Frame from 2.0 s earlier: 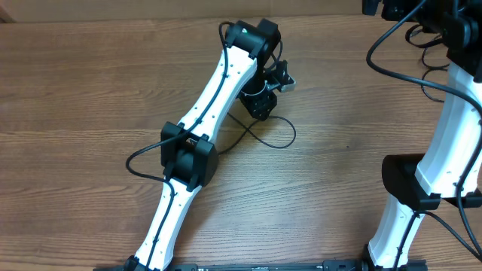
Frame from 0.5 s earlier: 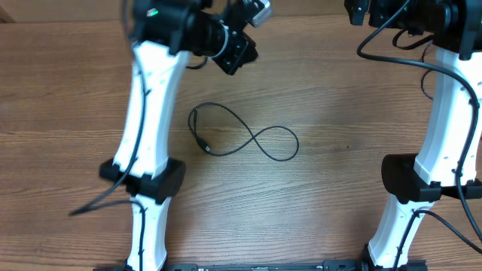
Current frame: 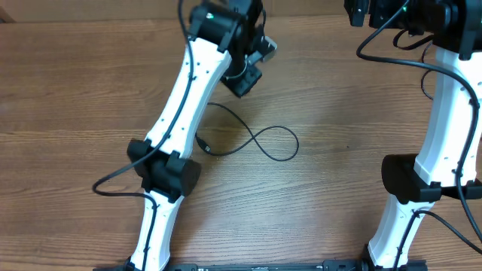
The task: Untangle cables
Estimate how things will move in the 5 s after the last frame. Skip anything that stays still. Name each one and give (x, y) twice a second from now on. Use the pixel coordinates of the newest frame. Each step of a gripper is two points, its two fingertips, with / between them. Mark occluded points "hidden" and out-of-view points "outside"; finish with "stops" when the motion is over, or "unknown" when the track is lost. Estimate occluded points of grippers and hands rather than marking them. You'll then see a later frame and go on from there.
thin black USB cable: (242, 134) (242, 134) (242, 134) (242, 134) (247, 137) (261, 124) (265, 93) (236, 78) (241, 77) (244, 75) (277, 71)
robot's left gripper: (235, 82)/(247, 92) (238, 109)/(251, 119) (239, 127)/(252, 135) (255, 139)/(266, 146) (266, 148)/(266, 148) (274, 117)/(274, 117) (265, 69)/(265, 69) (206, 46)/(206, 46) (215, 46)/(215, 46) (217, 46)/(217, 46) (175, 43)/(216, 53)
robot's right gripper: (348, 4)/(395, 4) outside outside outside outside outside outside (304, 26)/(330, 7) (265, 60)/(272, 22) (264, 44)/(264, 44) (299, 20)/(299, 20)

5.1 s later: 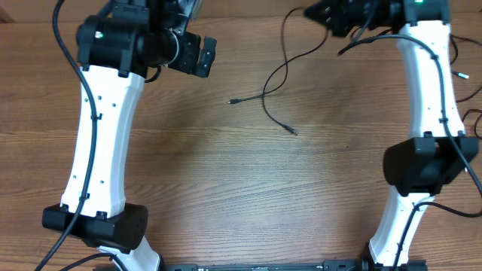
thin black USB cable: (285, 70) (416, 39) (465, 62) hidden hidden (469, 137) stops
robot's left gripper: (171, 44)/(213, 56) (163, 43)/(206, 56) (163, 44)/(206, 57) (163, 45)/(206, 57) (164, 52)/(207, 64) (164, 52)/(207, 65) (166, 54)/(209, 66) (167, 54)/(209, 67) outside/(212, 1) outside outside
robot's right gripper: (310, 10)/(310, 10) outside outside outside outside outside (464, 90)/(473, 94) (448, 78)/(472, 89) outside (382, 32)/outside (375, 187)/(453, 119)

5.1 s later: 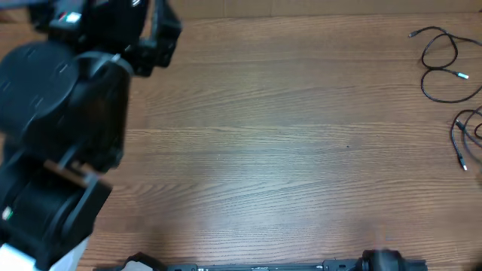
robot's left gripper: outside outside/(132, 3) outside/(130, 4) outside/(129, 5) outside/(127, 5) outside/(124, 4) outside/(124, 5) outside/(132, 2) outside/(132, 1) outside/(132, 1) (56, 2)/(139, 24)
robot's right gripper: (391, 254)/outside (360, 162)/(417, 129) (364, 152)/(412, 143) (392, 192)/(439, 196) (363, 211)/(413, 195) (364, 166)/(416, 151) (396, 140)/(417, 154) (362, 149)/(393, 157) (351, 153)/(384, 160) stops

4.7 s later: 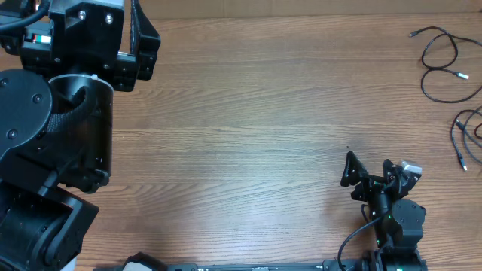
robot's left gripper: outside/(132, 1) (74, 17)/(151, 39) (104, 25)/(171, 37) (131, 112)/(177, 109) (112, 145)/(149, 133) (119, 166)/(154, 154) (123, 162)/(163, 158) stops
robot's right gripper: (351, 153)/(384, 160) (351, 153)/(384, 160) (351, 153)/(384, 160) (351, 154)/(384, 160) (351, 154)/(384, 160) (351, 154)/(384, 160) (351, 154)/(384, 160) (351, 154)/(384, 160) (351, 154)/(384, 160) (351, 152)/(385, 158) (358, 147)/(392, 152)

